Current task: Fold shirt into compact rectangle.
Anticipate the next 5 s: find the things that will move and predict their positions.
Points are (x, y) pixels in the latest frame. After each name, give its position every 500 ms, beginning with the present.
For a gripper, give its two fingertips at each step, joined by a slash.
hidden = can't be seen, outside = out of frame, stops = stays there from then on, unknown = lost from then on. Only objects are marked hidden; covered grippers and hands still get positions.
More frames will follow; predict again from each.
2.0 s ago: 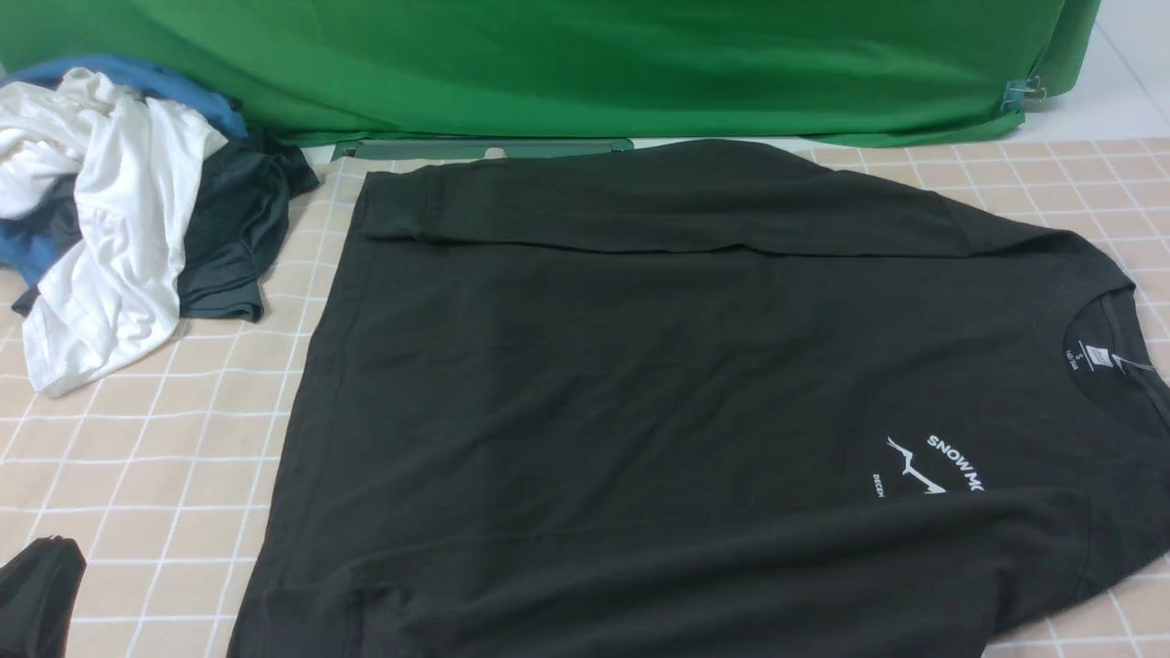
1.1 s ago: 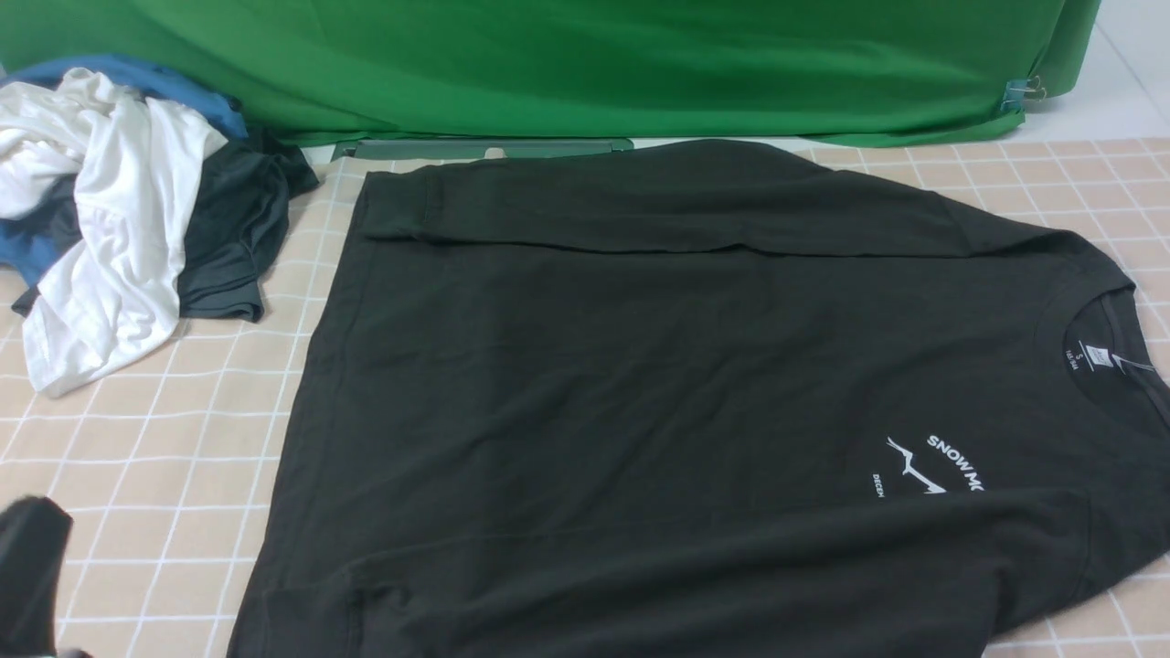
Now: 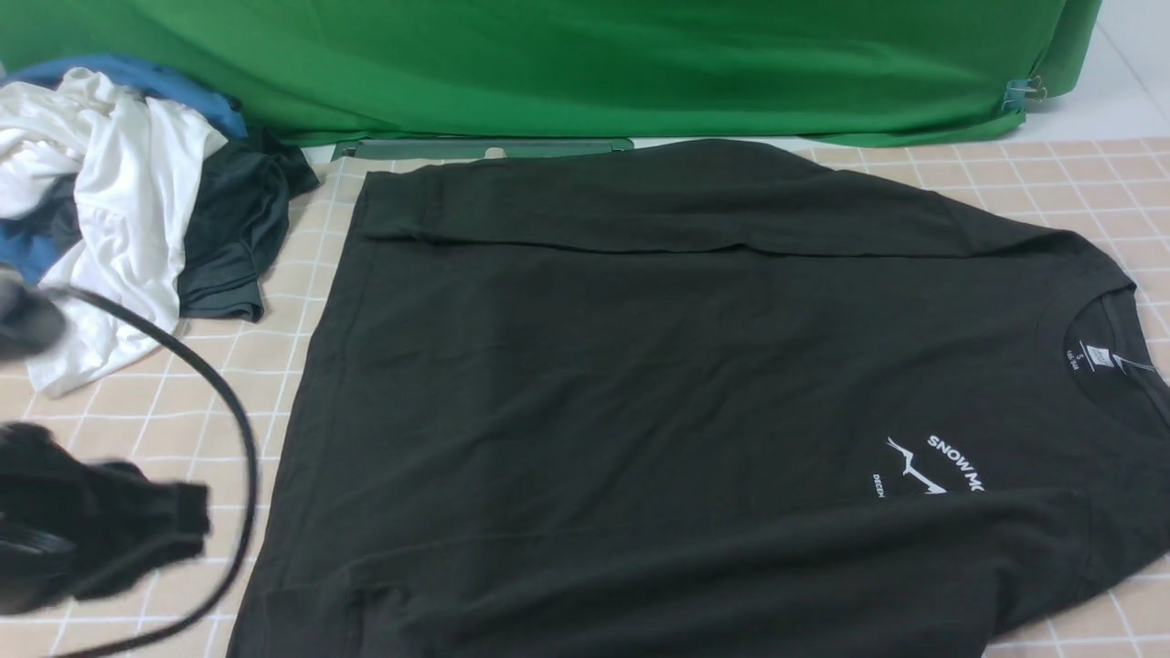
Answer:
robot's left gripper: (186, 534)/(190, 533) (273, 609)/(277, 609) (258, 588)/(293, 597) (279, 599)/(319, 610) (298, 616)/(303, 618) (280, 412)/(286, 414) (307, 304)/(311, 306) (336, 300)/(341, 302) (309, 249)/(359, 267) (324, 143)/(377, 139) (360, 211)/(407, 206)

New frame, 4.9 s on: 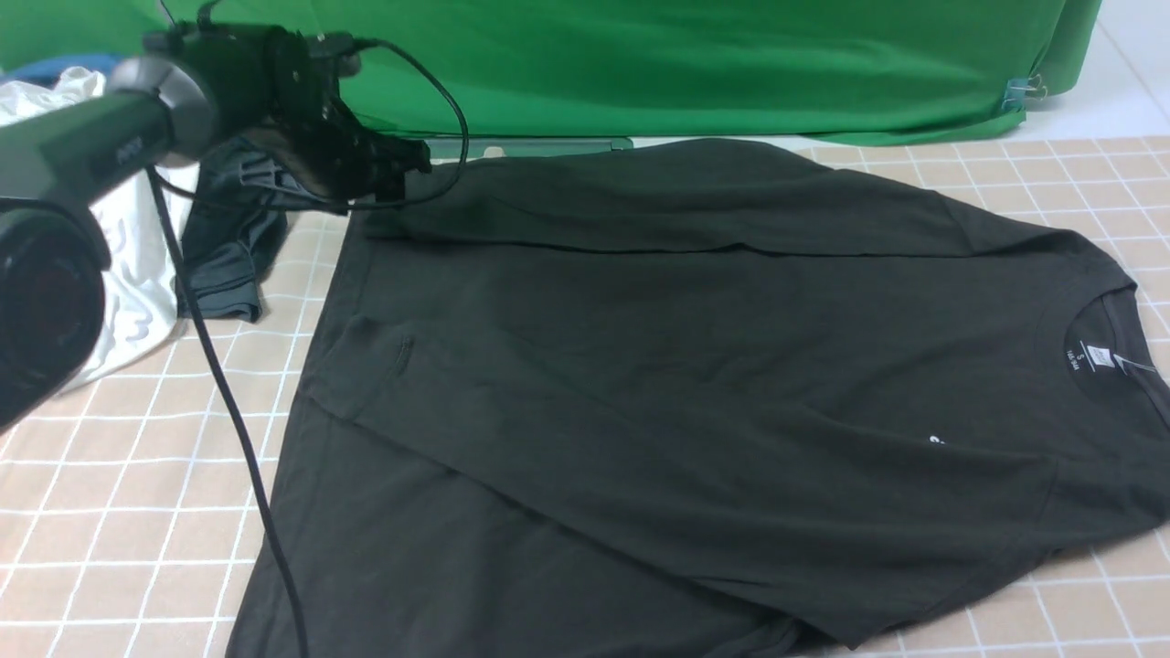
robot's left gripper: (353, 203)/(401, 199) (379, 223)/(404, 220) (370, 172)/(375, 172) (324, 206)/(329, 206) (317, 394)/(324, 393) (245, 508)/(306, 506) outside outside (134, 642)/(137, 642) (182, 639)/(209, 641) outside
robot's right gripper: outside outside outside outside outside outside outside outside (1144, 486)/outside (1008, 547)/(1095, 539) (1000, 514)/(1087, 505)

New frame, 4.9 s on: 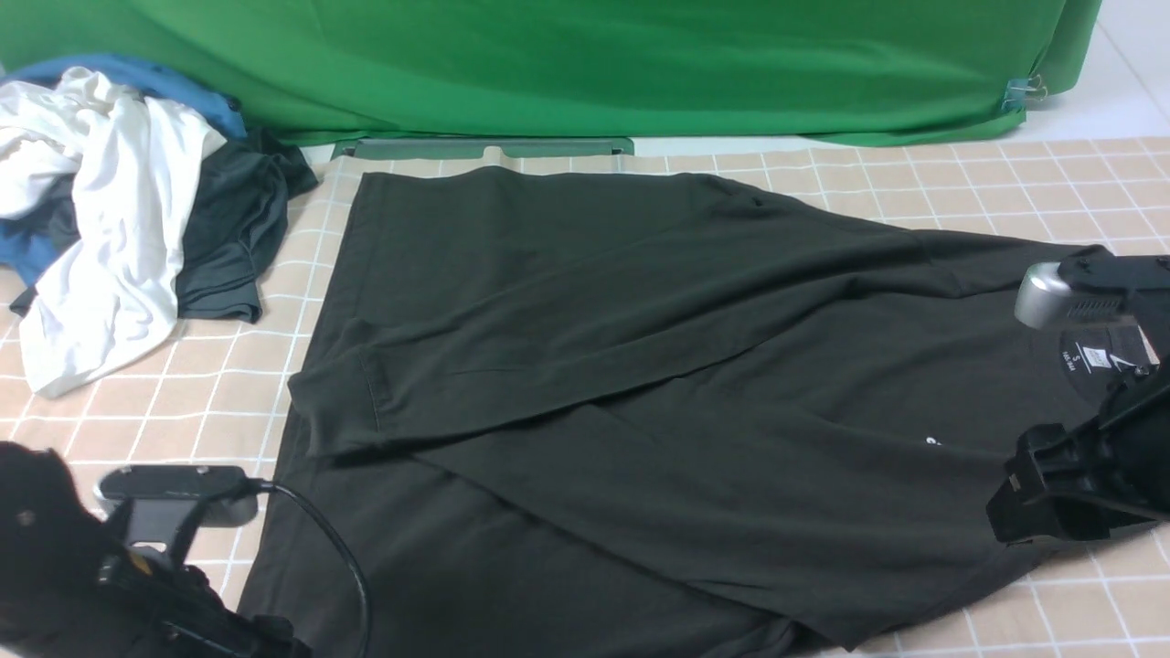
black long-sleeve shirt: (671, 420) (671, 420) (665, 424) (659, 428) (657, 418) (672, 350) (682, 305) (688, 295) stops
robot's left gripper: outside outside (128, 630)/(135, 631) (135, 616)/(141, 617) (159, 598)/(166, 598) (182, 374)/(188, 374) (279, 151)/(283, 151) (297, 123)/(320, 120) (255, 219)/(264, 220) (267, 296)/(315, 295) (308, 365)/(357, 361)
robot's right gripper: (1002, 521)/(1089, 512) (1000, 510)/(1085, 498) (1019, 547)/(1108, 535) (928, 628)/(1011, 610) (930, 588)/(938, 585) (1002, 405)/(1010, 403) (945, 215)/(951, 213) (882, 199)/(929, 189) (1010, 200)/(1015, 198) (1047, 266)/(1053, 265) (1048, 268)/(1055, 267)

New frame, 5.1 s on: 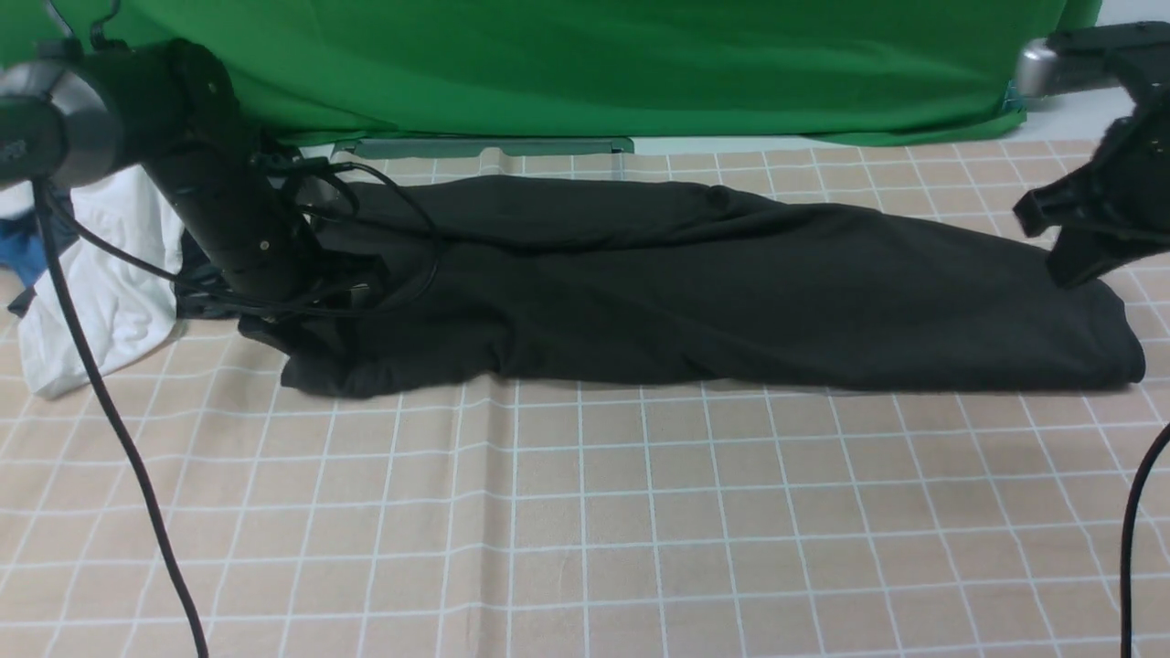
black long-sleeve shirt: (691, 291) (684, 292) (684, 292) (642, 408) (627, 509) (621, 543) (618, 545) (618, 545) (618, 545) (613, 544) (607, 542)
robot's left gripper: (323, 365)/(347, 363) (310, 330)/(324, 330) (310, 331)/(324, 330) (210, 346)/(228, 346) (112, 629)/(133, 629) (47, 573)/(147, 577) (202, 524)/(206, 524) (116, 478)/(178, 474) (142, 520)/(191, 516) (130, 461)/(137, 461) (174, 400)/(180, 400)
robot's right gripper: (1063, 273)/(1073, 271) (1098, 337)/outside (1059, 374)/(1103, 376) outside outside outside outside outside outside outside outside

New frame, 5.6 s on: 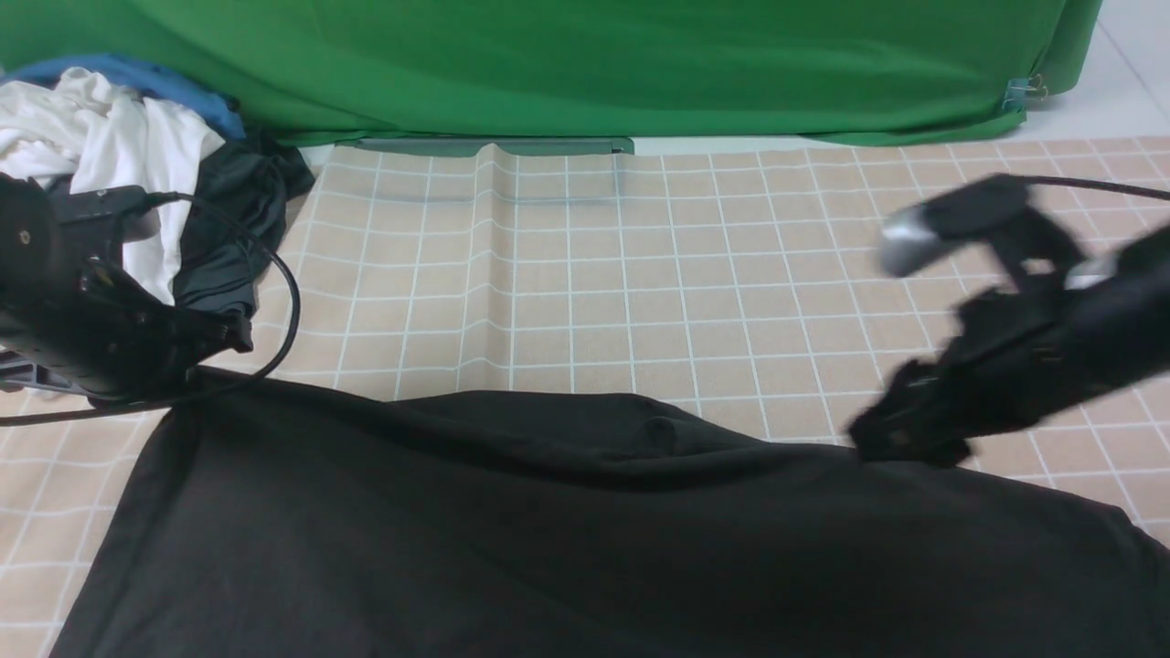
black long-sleeve shirt: (600, 539) (595, 533) (590, 528) (590, 528) (591, 530) (592, 532) (594, 533) (596, 536) (596, 536) (643, 531) (684, 524)
robot's left gripper: (182, 389)/(188, 388) (182, 400)/(187, 399) (175, 398)/(181, 397) (172, 383)/(186, 381) (195, 310)/(207, 309) (351, 571)/(353, 572) (296, 633)/(298, 634) (274, 620)/(277, 620) (242, 558)/(246, 559) (230, 550)/(233, 550) (232, 544)/(236, 545)
robot's right gripper: (863, 443)/(914, 412) (703, 500)/(736, 430) (724, 424)/(729, 415) (713, 393)/(732, 366) (849, 341)/(853, 336) (1004, 574)/(1011, 571) (1109, 588)/(1125, 587) (1168, 556)/outside (1110, 576)/outside outside outside

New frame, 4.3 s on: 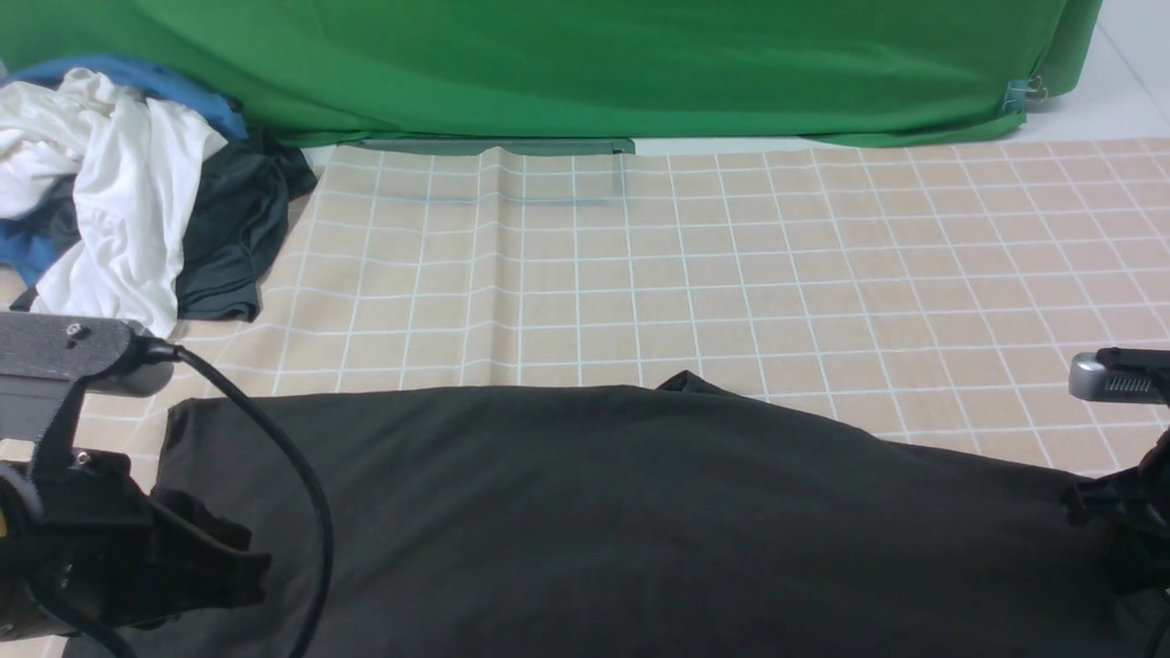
black long-sleeve shirt: (596, 536) (713, 525) (641, 524) (569, 523) (512, 523) (512, 523) (512, 523) (512, 523) (512, 523) (513, 517) (515, 511)
robot's left gripper: (228, 548)/(232, 549) (230, 553)/(233, 553) (226, 533)/(229, 534) (142, 456)/(146, 456) (114, 483)/(118, 484) (99, 487)/(103, 487) (89, 485)/(93, 486) (88, 489)/(92, 490) (85, 491)/(89, 491) (70, 475)/(74, 475) (70, 474)/(75, 474)
robot's right gripper: (1126, 583)/(1154, 585) outside (940, 333)/(958, 330) (516, 419)/(533, 413) (331, 480)/(359, 472) (381, 470)/(407, 457) (331, 585)/(337, 581) (626, 283)/(632, 279) (653, 412)/(683, 364) (669, 409)/(672, 403) (671, 363)/(673, 359)

